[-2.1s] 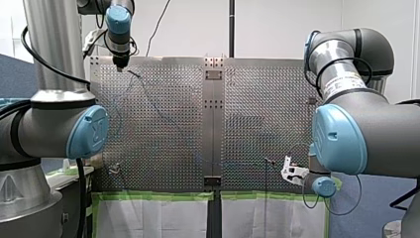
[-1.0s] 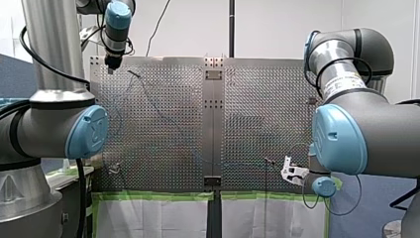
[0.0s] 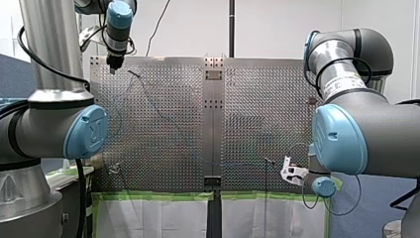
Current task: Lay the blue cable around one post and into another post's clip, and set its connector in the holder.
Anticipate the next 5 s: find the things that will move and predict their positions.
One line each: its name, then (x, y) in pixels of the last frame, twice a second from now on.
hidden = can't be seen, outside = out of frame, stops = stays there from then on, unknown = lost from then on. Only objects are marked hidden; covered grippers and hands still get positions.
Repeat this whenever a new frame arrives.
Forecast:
robot's left gripper: (115, 67) (117, 66) (125, 70) (139, 87) (154, 113) (164, 132) (179, 127) (199, 131) (215, 142) (224, 149) (235, 149)
robot's right gripper: (294, 171) (294, 171) (294, 171) (296, 173) (297, 173) stops

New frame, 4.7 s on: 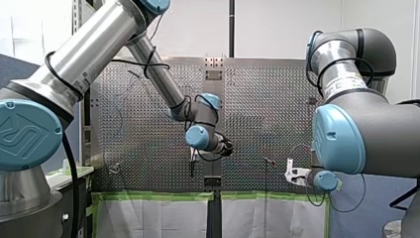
robot's left gripper: (231, 149) (237, 150) (237, 164) (236, 180) (236, 172) (235, 167) (233, 170) (234, 173) stops

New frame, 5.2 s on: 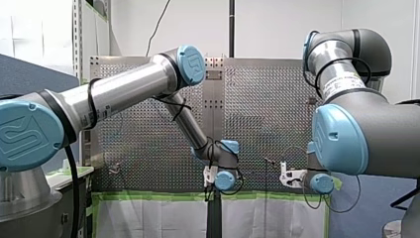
robot's left gripper: (235, 172) (236, 172) (245, 170) (253, 169) (255, 167) (256, 166) (257, 165) (257, 165) (256, 168) (259, 168) (262, 169)
robot's right gripper: (295, 175) (296, 175) (297, 173) (300, 173) (303, 172) (303, 170) (304, 168) (306, 168) (308, 168) (312, 167) (312, 166)

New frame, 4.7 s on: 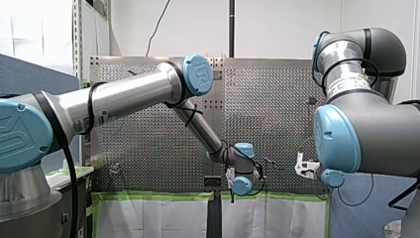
robot's left gripper: (260, 168) (264, 171) (256, 170) (249, 171) (251, 174) (254, 170) (255, 167) (255, 168) (250, 168) (246, 178) (254, 172)
robot's right gripper: (313, 166) (312, 168) (311, 174) (308, 173) (309, 175) (311, 169) (313, 167) (311, 165) (305, 168) (310, 175) (311, 167)

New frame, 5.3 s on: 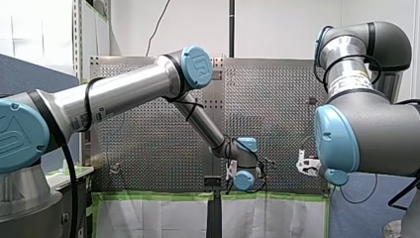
robot's left gripper: (261, 166) (262, 167) (257, 166) (250, 177) (255, 176) (261, 170) (259, 169) (257, 166) (255, 165) (255, 170) (251, 170)

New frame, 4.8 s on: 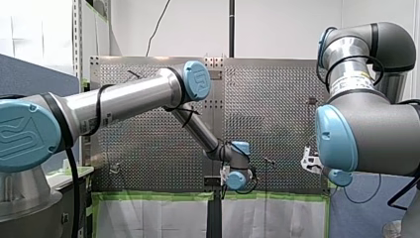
robot's left gripper: (253, 172) (251, 170) (255, 168) (254, 168) (259, 167) (263, 170) (263, 170) (263, 170) (263, 170) (260, 167) (257, 152)

